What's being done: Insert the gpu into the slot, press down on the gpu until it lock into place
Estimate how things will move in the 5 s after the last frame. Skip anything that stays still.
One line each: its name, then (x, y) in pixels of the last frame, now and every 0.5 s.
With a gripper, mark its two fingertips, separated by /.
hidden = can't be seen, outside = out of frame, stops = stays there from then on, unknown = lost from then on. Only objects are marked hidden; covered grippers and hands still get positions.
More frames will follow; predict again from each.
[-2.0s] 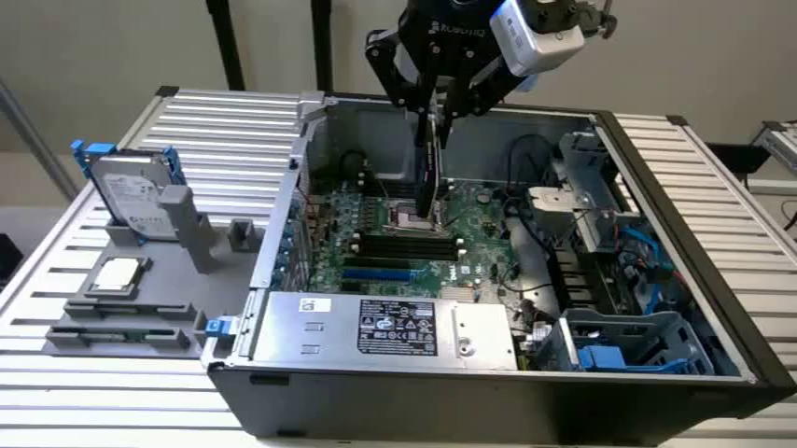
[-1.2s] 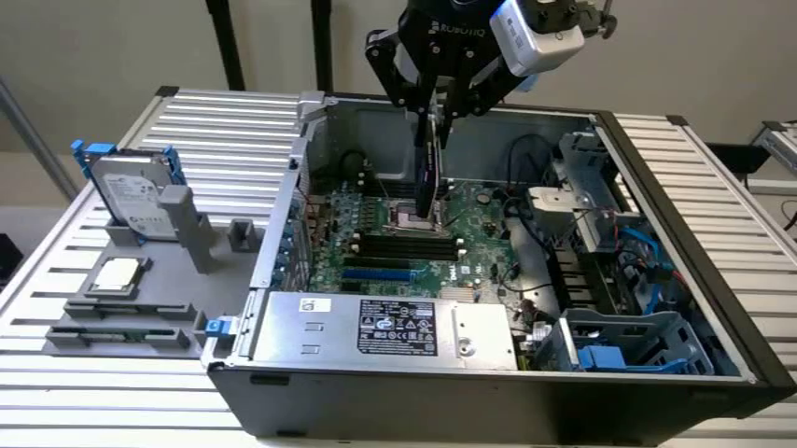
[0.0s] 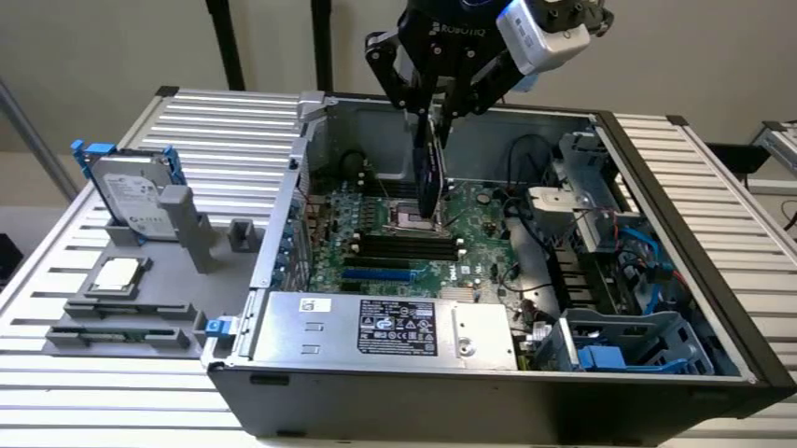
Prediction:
gripper: (434, 140)/(418, 139) (434, 141)/(418, 141) (436, 142)/(421, 144) (438, 144)/(423, 147) (439, 146)/(424, 149) (438, 147)/(424, 152) (437, 149)/(424, 154) (436, 150)/(424, 156) (435, 152)/(424, 159) stops

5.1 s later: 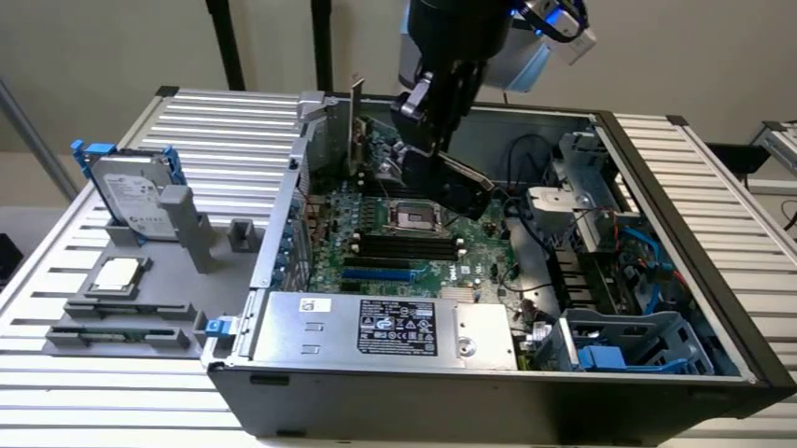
graphics card: (418, 169) (416, 173) (414, 177) (411, 181) (409, 185) (408, 189) (402, 194) (396, 200) (389, 207) (384, 214) (382, 221)
gripper: (432, 156)/(424, 164) (429, 159)/(423, 169) (427, 163)/(423, 173) (425, 167)/(422, 177) (423, 171)/(422, 182) (421, 176)/(422, 186) (417, 179)/(417, 190) (409, 184)/(409, 195) (402, 193)/(402, 203) (399, 201)/(399, 212) (396, 207)/(396, 218)

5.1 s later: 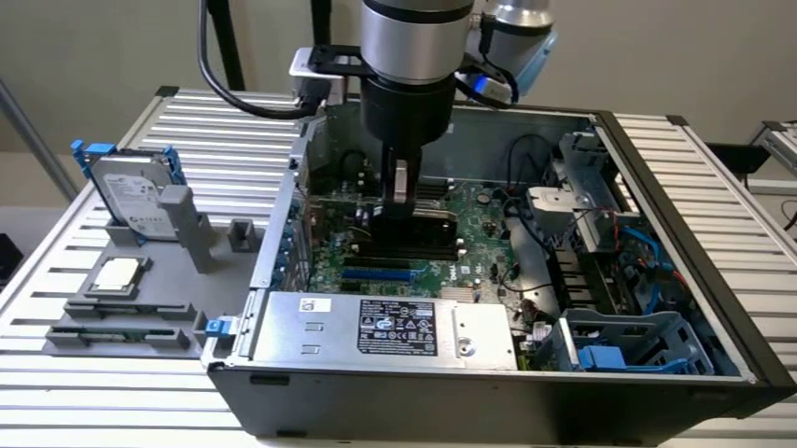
graphics card: (381, 223) (379, 227) (378, 231) (377, 233) (376, 235) (375, 238) (373, 240) (371, 243) stops
gripper: (395, 208)/(395, 219) (392, 213)/(392, 224) (392, 217)/(391, 228) (391, 218)/(391, 229) (391, 219)/(391, 230) (390, 224)/(390, 235) (387, 228)/(387, 239) stops

